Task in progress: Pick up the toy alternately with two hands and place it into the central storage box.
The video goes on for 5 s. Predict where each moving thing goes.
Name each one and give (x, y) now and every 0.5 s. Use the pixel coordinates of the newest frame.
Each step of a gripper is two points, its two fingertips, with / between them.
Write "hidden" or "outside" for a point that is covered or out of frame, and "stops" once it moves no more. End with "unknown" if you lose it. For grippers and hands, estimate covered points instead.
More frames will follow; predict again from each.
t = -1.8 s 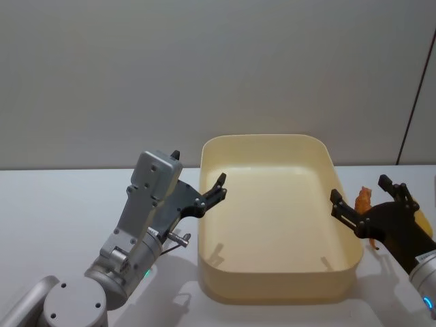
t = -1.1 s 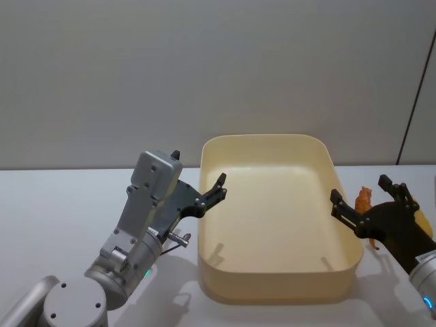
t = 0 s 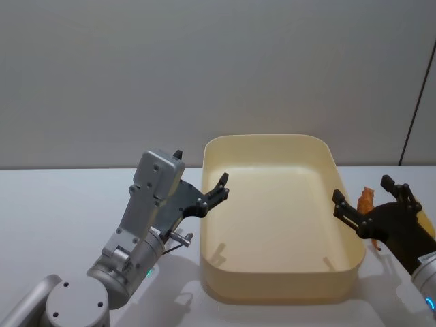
yellow toy animal: (416, 223) (416, 223) (416, 223) (416, 223) (416, 223) (414, 222) (416, 217) (428, 199) (415, 171) (356, 163) (302, 235)
robot's right gripper: (334, 191)/(380, 177) (339, 192)/(385, 178) (398, 206)/outside (427, 224)/outside (407, 228)/outside (392, 227)/(425, 219) (401, 225)/(414, 222) (419, 208)/(433, 205) (406, 176)/(420, 172) (349, 167)/(362, 161) (283, 177)/(309, 160)

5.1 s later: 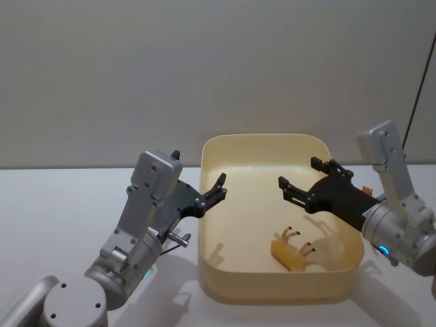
orange toy tiger: (367, 215) (367, 215) (367, 215) (367, 215) (367, 215) (367, 215) (370, 210) (377, 198) (385, 187) (359, 172) (311, 217)
robot's right gripper: (281, 178)/(311, 159) (319, 176)/(357, 156) (389, 187)/(433, 173) (404, 213)/outside (382, 218)/(424, 203) (355, 219)/(394, 203) (350, 217)/(373, 207) (367, 213)/(379, 209) (385, 197)/(398, 192) (355, 180)/(367, 174) (300, 171)/(317, 161)

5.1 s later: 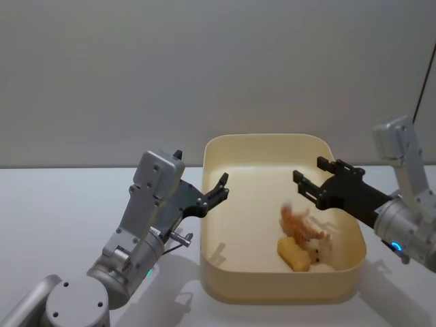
black toy animal: hidden hidden (146, 236) (146, 236) (146, 236) (146, 236) (146, 236) (145, 234) (148, 216) (163, 192) (188, 187)
robot's left gripper: (175, 155)/(219, 176) (174, 156)/(218, 177) (148, 171)/(194, 183) (130, 201)/(175, 209) (128, 222)/(171, 231) (124, 232)/(165, 236) (122, 233)/(158, 234) (130, 234)/(147, 234) (134, 221)/(147, 222) (149, 172)/(162, 174) (183, 143)/(196, 148)
robot's right gripper: (294, 171)/(314, 159) (273, 174)/(307, 152) (268, 173)/(302, 151) stops

